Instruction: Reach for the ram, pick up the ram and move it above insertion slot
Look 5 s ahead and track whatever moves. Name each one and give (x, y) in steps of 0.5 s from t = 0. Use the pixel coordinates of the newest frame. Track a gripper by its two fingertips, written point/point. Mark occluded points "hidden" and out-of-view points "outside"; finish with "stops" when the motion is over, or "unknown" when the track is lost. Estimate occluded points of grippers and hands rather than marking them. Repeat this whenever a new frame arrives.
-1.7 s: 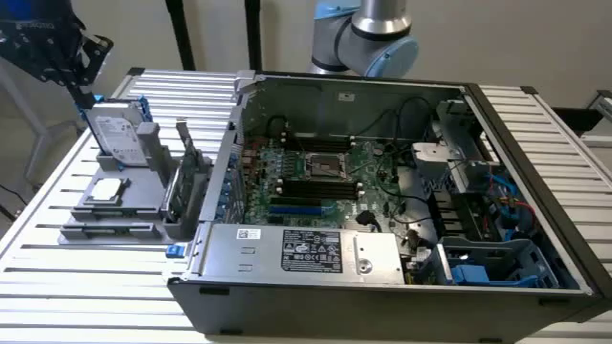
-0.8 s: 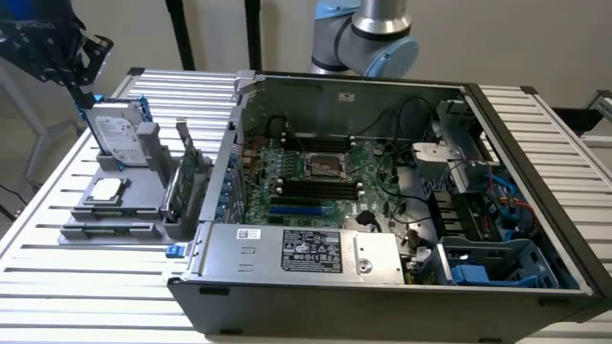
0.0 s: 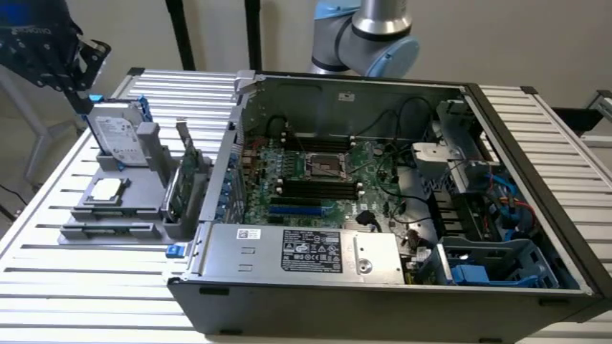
black two-finger gripper: (81, 115)/(89, 112) (75, 125)/(82, 123) (68, 136)/(76, 133) (64, 142)/(72, 139) stops

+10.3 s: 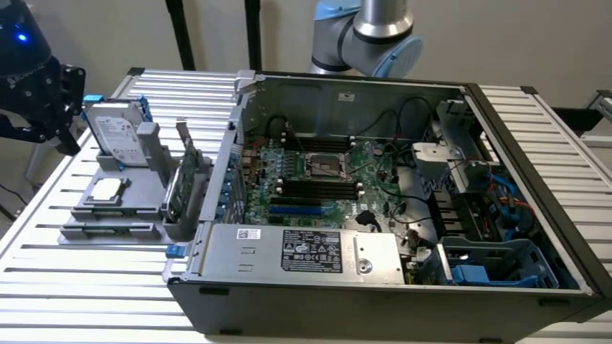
black two-finger gripper: (70, 156)/(76, 152) (71, 157)/(76, 153) (71, 158)/(77, 154) (72, 159)/(77, 155) (72, 160)/(77, 157) (72, 162)/(78, 157) (71, 164)/(79, 154) (70, 167)/(81, 151) (72, 172)/(82, 155) (74, 177)/(85, 160) (76, 183)/(87, 166)

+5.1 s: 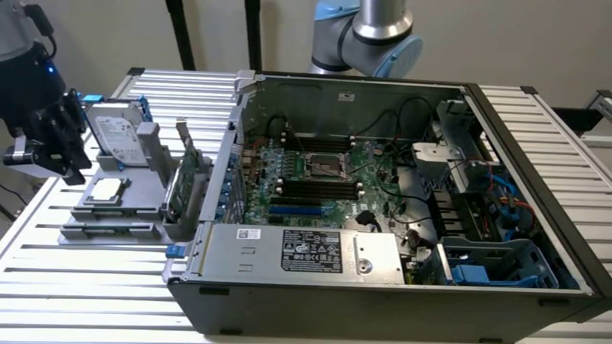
black two-finger gripper: (76, 184)/(87, 167) (79, 191)/(89, 174) (81, 197)/(92, 179) (84, 202)/(94, 184) (86, 206)/(96, 189) (89, 211)/(99, 194) (92, 216)/(101, 198) (94, 219)/(103, 202) (97, 223)/(105, 206) (100, 226)/(108, 210) (103, 230)/(110, 213)

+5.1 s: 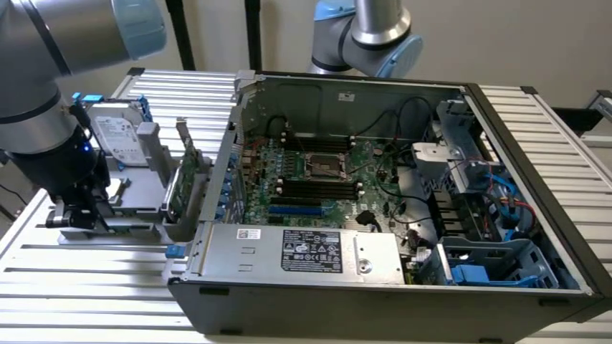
black two-finger gripper: (103, 230)/(111, 214) (106, 233)/(113, 216) (108, 234)/(114, 218) (109, 234)/(116, 217) (110, 233)/(118, 217) (111, 234)/(118, 218) (111, 234)/(118, 219) (112, 235)/(119, 220) (113, 233)/(118, 222) stops

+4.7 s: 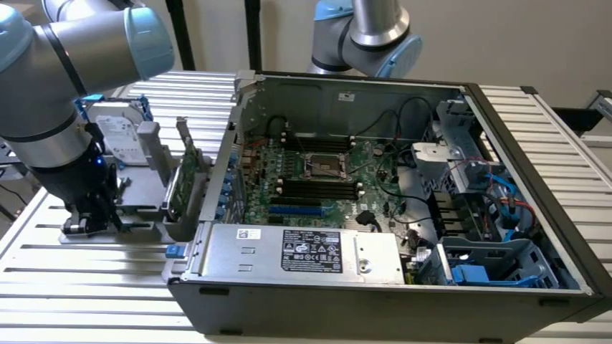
green RAM stick: (109, 229) (109, 229) (109, 229) (109, 229) (108, 228) (107, 225) (104, 219) (99, 211) (94, 203) (95, 193) (101, 183)
black two-finger gripper: (115, 230)/(117, 226) (115, 230)/(117, 226) (115, 230)/(117, 226) (115, 230)/(117, 226) (114, 229)/(116, 225) (112, 226)/(114, 222) (109, 220)/(110, 216) (103, 212)/(105, 208) (98, 203)/(100, 199) (100, 193)/(102, 189) (107, 183)/(109, 179)

